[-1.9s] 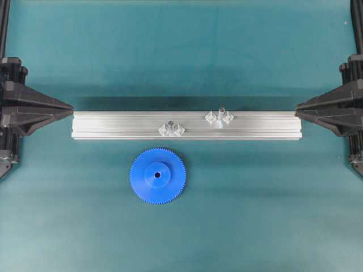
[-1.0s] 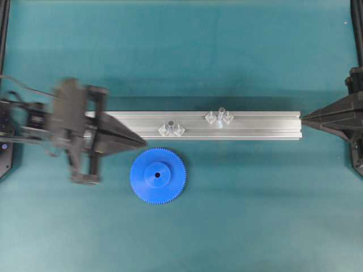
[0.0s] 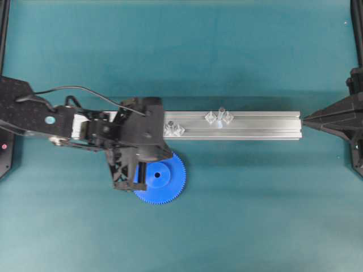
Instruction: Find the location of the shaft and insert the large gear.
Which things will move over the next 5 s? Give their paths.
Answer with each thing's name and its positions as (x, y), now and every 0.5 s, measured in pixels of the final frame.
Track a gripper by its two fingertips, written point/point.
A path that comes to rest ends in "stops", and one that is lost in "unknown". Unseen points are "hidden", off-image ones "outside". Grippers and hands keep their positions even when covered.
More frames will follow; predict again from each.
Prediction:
left gripper: (172, 152)/(171, 158) (167, 152)/(165, 166) (162, 152)/(158, 175) (157, 151)/(152, 184) (156, 156)/(151, 188) (155, 159)/(150, 190) (157, 160)/(152, 190) (158, 160)/(152, 190) (159, 160)/(154, 190) stops

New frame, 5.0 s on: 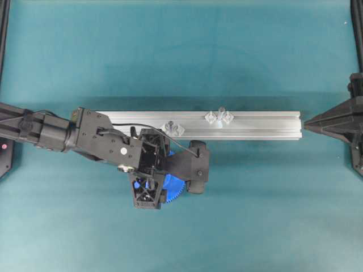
large blue gear: (158, 176) (158, 176) (159, 176) (168, 175) (179, 169) (191, 156) (204, 141) (216, 127) (222, 119) (227, 112) (226, 112)
left gripper: (159, 162)/(155, 189) (159, 163)/(156, 188) (161, 164)/(157, 187) (170, 163)/(165, 187) (182, 157)/(176, 181) (195, 144)/(188, 168) (207, 129)/(201, 153) (220, 114)/(213, 139) (225, 106)/(219, 131) (230, 99)/(225, 124) (229, 99)/(224, 124)

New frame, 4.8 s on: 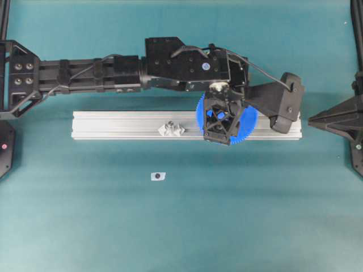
large blue gear: (227, 113) (225, 111) (222, 109) (221, 108) (222, 107) (222, 107) (221, 107) (222, 107) (223, 107) (222, 107) (222, 110)
left gripper: (230, 100)/(225, 125) (227, 98)/(222, 123) (225, 96)/(220, 121) stops

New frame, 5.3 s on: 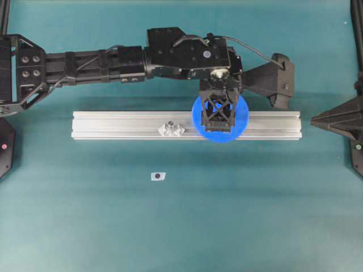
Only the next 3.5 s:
left gripper: (222, 94)/(220, 123) (223, 95)/(221, 125) (227, 91)/(226, 123) stops

